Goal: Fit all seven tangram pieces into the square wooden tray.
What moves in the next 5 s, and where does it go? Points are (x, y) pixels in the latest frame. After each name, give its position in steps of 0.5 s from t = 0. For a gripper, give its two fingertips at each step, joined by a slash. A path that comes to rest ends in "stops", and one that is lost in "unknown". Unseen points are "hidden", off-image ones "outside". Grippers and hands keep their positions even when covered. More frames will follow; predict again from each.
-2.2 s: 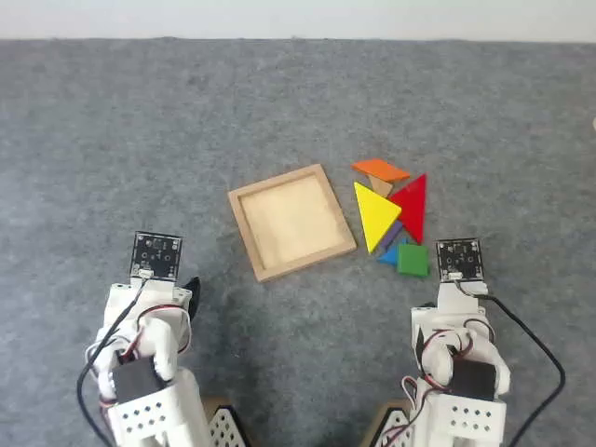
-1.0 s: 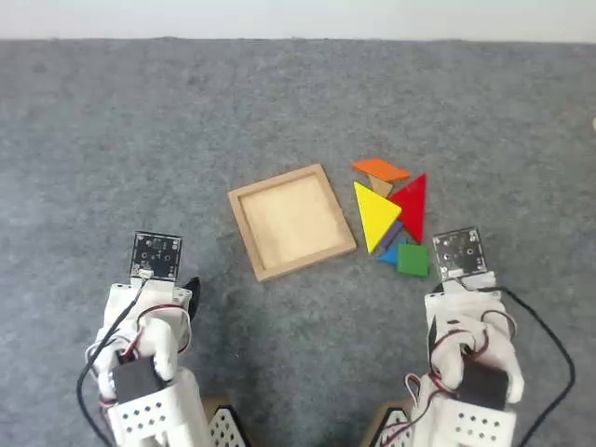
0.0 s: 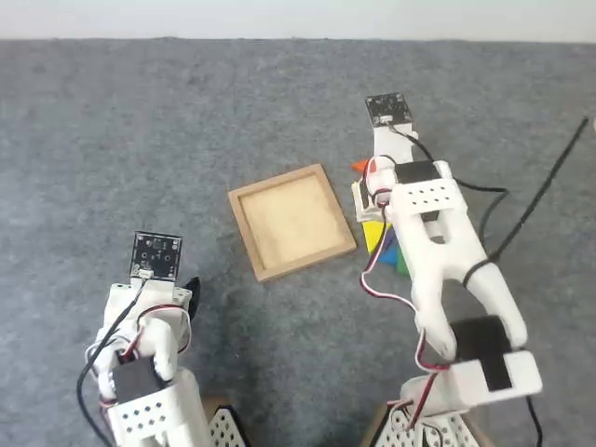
square wooden tray: (292, 223) (292, 223) (292, 223) (292, 223) (292, 223) (292, 223) (292, 223) (292, 223) (288, 226) (284, 229) (282, 231)
large yellow triangle: (375, 215) (375, 216) (374, 217) (368, 213) (355, 207) (296, 223) (278, 227) (281, 229) (272, 234) (262, 238) (260, 239)
medium purple triangle: (386, 230) (386, 230) hidden (381, 240) stops
small blue triangle: (394, 253) (394, 254) (394, 255) hidden (398, 265) (398, 265) hidden hidden (398, 265) stops
right gripper: (400, 203)/(383, 207) (396, 213)/(370, 217) (386, 213)/(363, 218) (372, 208)/(361, 211) (360, 201)/(349, 204) (301, 217)/(290, 221) (282, 220)/(271, 225) (288, 221)/(272, 228) (277, 228)/(262, 235) (266, 234)/(254, 240) (270, 228)/(259, 234)

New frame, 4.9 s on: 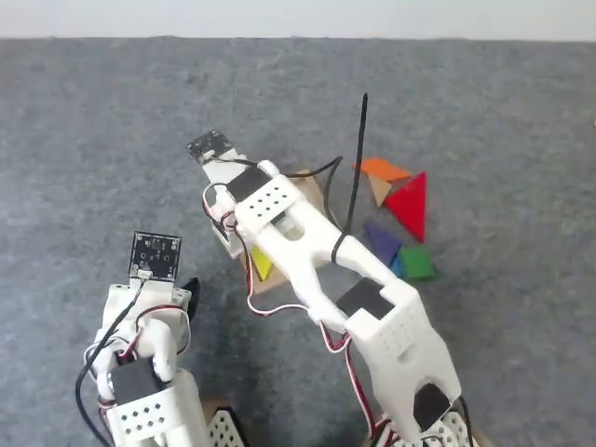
square wooden tray: (282, 231) (282, 231) (298, 241) (314, 251) (331, 262) (318, 265) (301, 269) stops
large yellow triangle: (260, 239) (260, 239) (274, 248) (288, 256) (302, 264) (289, 267) (273, 270) stops
right gripper: (263, 235)/(251, 241) (301, 203)/(292, 208) (331, 217)/(321, 221) (360, 232)/(351, 235) (390, 246)/(381, 249) (367, 251)/(358, 254) (371, 245)/(362, 248) (411, 215)/(401, 217) (409, 198)/(396, 200) (408, 197)/(395, 197) (407, 196)/(393, 195)

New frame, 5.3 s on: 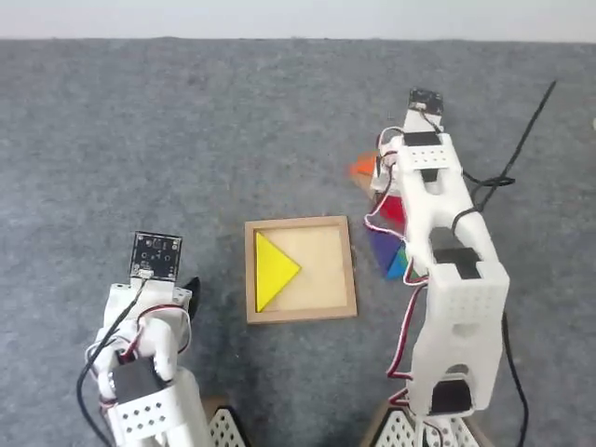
large red triangle: (399, 204) (390, 223) (385, 234) (385, 233) (385, 232) (385, 232) (385, 230) (387, 227) (373, 221) (351, 214) hidden
medium purple triangle: (383, 247) (375, 256) (370, 263) (372, 267) (374, 271) stops
green square: (417, 262) (419, 269) (420, 273) (421, 273) (421, 273) (422, 273) (422, 273) (422, 273) (422, 273) (422, 273) hidden
right gripper: (406, 196)/(392, 194) (407, 187)/(394, 186) (406, 188)/(391, 188) (401, 203)/(382, 205) (396, 218)/(373, 223) (392, 227)/(368, 232) (389, 226)/(371, 229) (390, 223)/(375, 226) (372, 217)/(360, 222) (331, 219)/(323, 228) (311, 232)/(306, 243)

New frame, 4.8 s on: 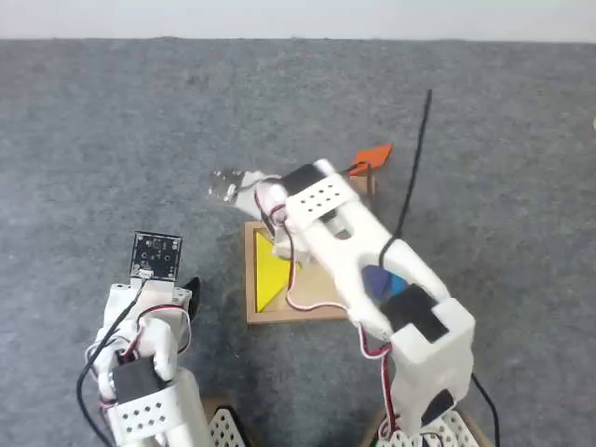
large red triangle: hidden hidden hidden hidden hidden hidden hidden (305, 251) (303, 248) (299, 245) (296, 241)
right gripper: (313, 230)/(306, 241) (309, 234)/(305, 246) (307, 236)/(304, 249) (309, 235)/(306, 248) (310, 233)/(308, 248) (309, 231)/(306, 246) (306, 229)/(303, 242) (303, 226)/(300, 238) (303, 223)/(299, 234) (303, 219)/(298, 230) (304, 216)/(297, 225)

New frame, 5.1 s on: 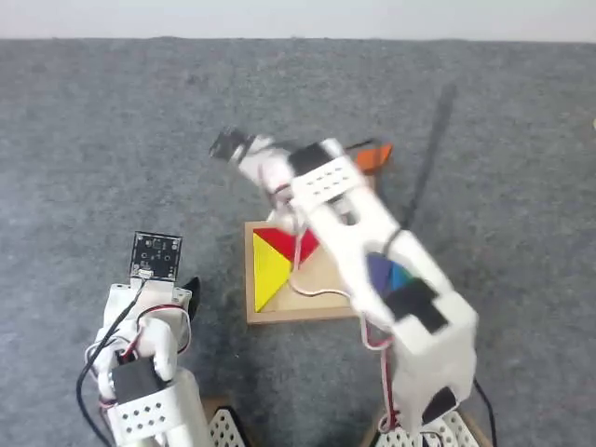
orange parallelogram: (371, 160) (369, 163) (368, 167) (375, 178) (411, 213) (414, 211) (417, 212) (431, 217) (442, 217) (452, 210) (458, 203)
small tan triangle: (364, 184) (366, 185) (367, 186) (378, 196) (417, 230) (421, 230) (422, 231) (426, 236) stops
right gripper: (304, 215)/(297, 224) (329, 196)/(321, 201) (355, 177)/(345, 177) (384, 168)/(373, 166) (433, 199)/(422, 198) (469, 207)/(457, 206) (428, 204)/(408, 203) (438, 216)/(416, 215) (448, 220)/(426, 217) (457, 212)/(437, 205) (464, 204)/(445, 196)

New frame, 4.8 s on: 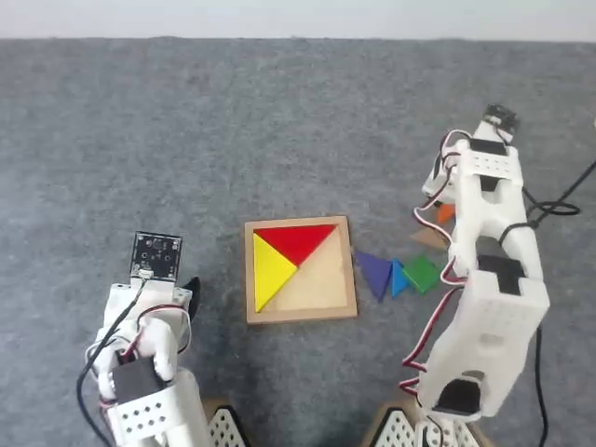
orange parallelogram: (457, 206) (460, 199) (462, 193) (465, 186) (463, 180) (464, 182) (470, 199) (469, 226) (474, 232) (479, 234) (483, 236)
right gripper: (463, 207)/(444, 198) (466, 200)/(447, 192) (468, 194)/(450, 186) (471, 187)/(453, 180) (466, 166)/(449, 161) (451, 170)/(439, 168) (470, 185)/(458, 181) (463, 208)/(451, 206) (477, 209)/(464, 210) (481, 218)/(462, 227) (485, 227)/(461, 243)

